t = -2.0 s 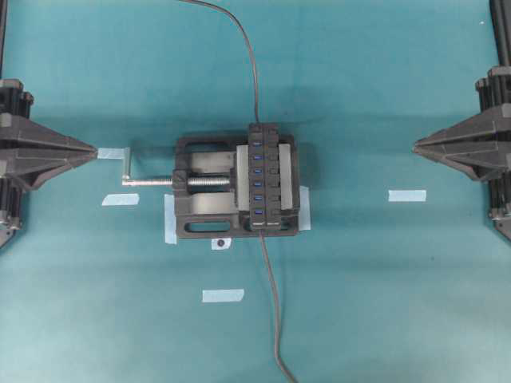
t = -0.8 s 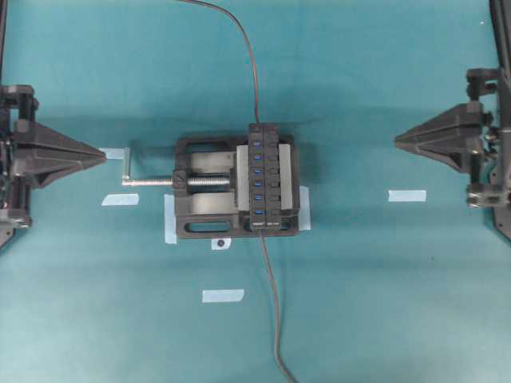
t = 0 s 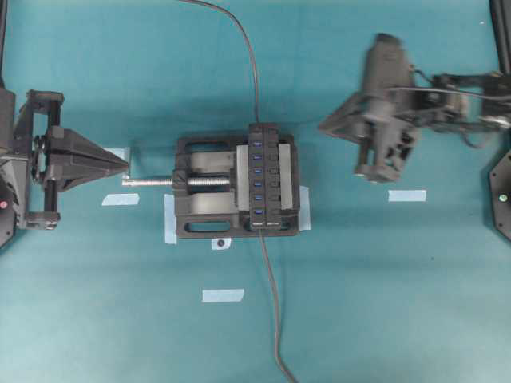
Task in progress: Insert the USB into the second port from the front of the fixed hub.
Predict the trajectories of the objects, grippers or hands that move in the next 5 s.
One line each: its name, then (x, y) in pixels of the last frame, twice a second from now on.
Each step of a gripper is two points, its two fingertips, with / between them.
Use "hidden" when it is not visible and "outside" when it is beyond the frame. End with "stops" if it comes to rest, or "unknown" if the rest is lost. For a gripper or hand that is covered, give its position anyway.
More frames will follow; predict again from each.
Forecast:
right gripper: (319, 125)/(319, 130) (293, 121)/(293, 125) (278, 123)/(278, 127) (271, 127)/(271, 131) (270, 128)/(270, 132) (268, 120)/(268, 147) (264, 118)/(264, 148) (260, 117)/(260, 146) (256, 117)/(256, 144) (256, 121)/(256, 140) (257, 125)/(257, 136)

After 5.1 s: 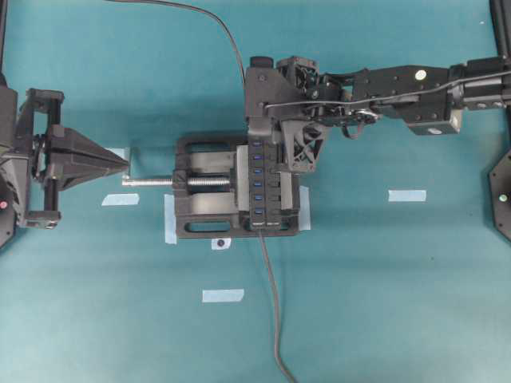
right gripper: (257, 126)/(257, 135) (257, 126)/(257, 135) (257, 114)/(257, 123) (262, 116)/(262, 124) (260, 134)/(260, 143) (258, 153)/(258, 161) (258, 169)/(258, 178) (260, 176)/(260, 185) (260, 187)/(260, 196) (259, 190)/(259, 198) (259, 192)/(259, 201)

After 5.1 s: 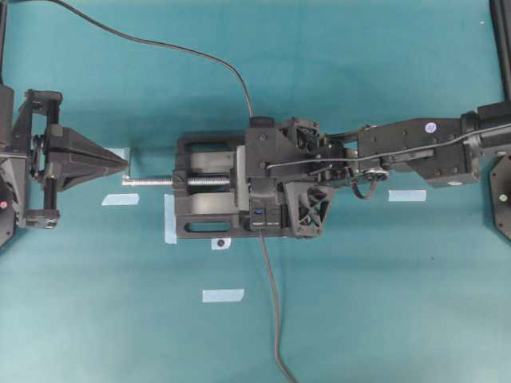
right gripper: (259, 192)/(259, 201) (259, 192)/(259, 201) (259, 193)/(259, 201) (259, 193)/(259, 202) (259, 193)/(259, 202) (258, 193)/(258, 202) (258, 193)/(258, 202) (257, 193)/(257, 202) (256, 187)/(256, 209) (256, 183)/(256, 212) (256, 181)/(256, 211)

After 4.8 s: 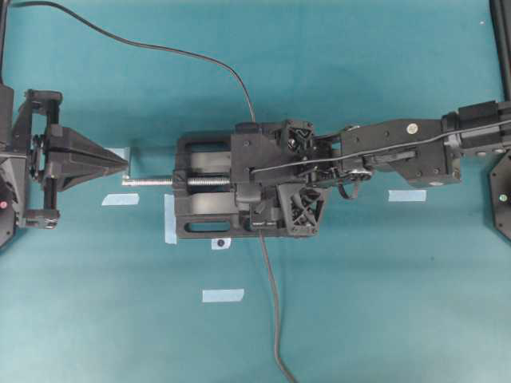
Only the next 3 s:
right gripper: (256, 183)/(256, 212) (255, 178)/(255, 209) (261, 171)/(262, 203) (263, 170)/(265, 203) stops

